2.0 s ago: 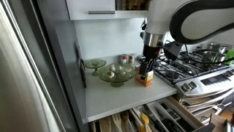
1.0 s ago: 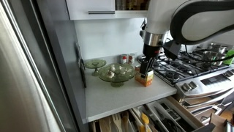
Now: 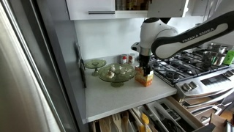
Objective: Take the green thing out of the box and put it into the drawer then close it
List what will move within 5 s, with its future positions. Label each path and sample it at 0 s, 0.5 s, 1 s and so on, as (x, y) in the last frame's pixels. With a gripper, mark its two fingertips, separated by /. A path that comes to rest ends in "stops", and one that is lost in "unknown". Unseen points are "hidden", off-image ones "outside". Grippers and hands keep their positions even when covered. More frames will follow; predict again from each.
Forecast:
green and black tea packet: hidden hidden (146, 72) (146, 72) (146, 72) (146, 72) (146, 72) (146, 72) (146, 72) (146, 69) (146, 66)
gripper: (141, 67)/(145, 76) (140, 66)/(145, 75) (143, 61)/(149, 69) (142, 63)/(151, 69) (145, 64)/(153, 70) (146, 68)/(153, 73) (146, 65)/(153, 70) (146, 65)/(152, 70) (149, 68)/(149, 69) (149, 68)/(149, 68) (148, 62)/(148, 62)

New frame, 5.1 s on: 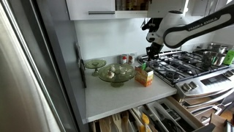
green and black tea packet: (146, 66) (146, 72) (147, 78) (143, 83) (137, 86) (139, 88) (141, 90) stops
gripper: (149, 61)/(149, 61) (153, 59)/(153, 59) (154, 70)/(154, 70) (145, 79)/(145, 79) (139, 81)/(139, 81) (142, 82)/(142, 82) (142, 83)/(146, 87) (141, 79)/(149, 88) (141, 79)/(149, 88) (141, 85)/(146, 91) (139, 88)/(139, 89)

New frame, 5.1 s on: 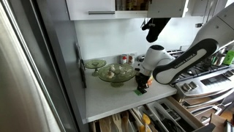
green and black tea packet: (140, 91) (140, 91) (142, 92) (146, 95) (149, 97) (149, 97) (149, 97) (150, 98) (151, 103) (153, 115) (153, 115)
gripper: (138, 88)/(138, 89) (137, 88)/(137, 88) (138, 89)/(138, 89) (142, 92)/(142, 92) (150, 95)/(150, 95) (152, 96)/(152, 96) (147, 93)/(147, 93) (146, 93)/(146, 94) (149, 97)/(149, 98) (157, 103)/(157, 103) (153, 96)/(157, 98)

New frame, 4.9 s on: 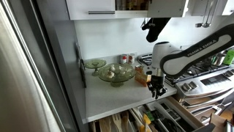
gripper: (154, 97)/(156, 99) (153, 96)/(157, 98) (156, 95)/(165, 101) (164, 98)/(175, 108) (164, 98)/(174, 108) (163, 108)/(170, 121) (160, 117)/outside (161, 128)/outside outside outside outside

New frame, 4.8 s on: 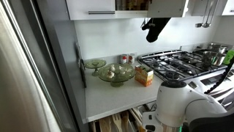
grey utensil drawer: (146, 121) (146, 121) (146, 121) (143, 121) (140, 121) (138, 121) (135, 121) (132, 121) (132, 120) stops
gripper: outside outside outside outside (138, 129)/outside (133, 121)/outside (131, 113)/(138, 129) (131, 112)/(137, 128) (131, 108)/(136, 123) (132, 105)/(136, 120) (133, 103)/(135, 118)

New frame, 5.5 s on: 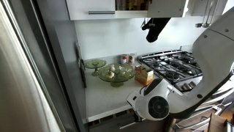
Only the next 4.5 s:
gripper: (133, 101)/(134, 115) (132, 99)/(132, 113) (131, 101)/(132, 116) (131, 103)/(132, 118) (130, 102)/(131, 116) (130, 100)/(131, 114) (130, 99)/(131, 113) (131, 98)/(131, 111) (132, 96)/(131, 109) (139, 99)/(136, 113)

